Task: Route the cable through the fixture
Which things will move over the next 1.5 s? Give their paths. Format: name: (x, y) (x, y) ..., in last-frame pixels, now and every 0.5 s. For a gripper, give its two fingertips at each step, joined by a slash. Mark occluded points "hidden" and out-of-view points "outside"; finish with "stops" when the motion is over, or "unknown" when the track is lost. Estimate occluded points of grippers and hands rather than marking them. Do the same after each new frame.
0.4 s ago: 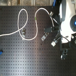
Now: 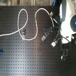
robot's right gripper: (59, 31)/(59, 30) (58, 31)/(58, 31) (57, 32)/(57, 31) (55, 33)/(55, 32)

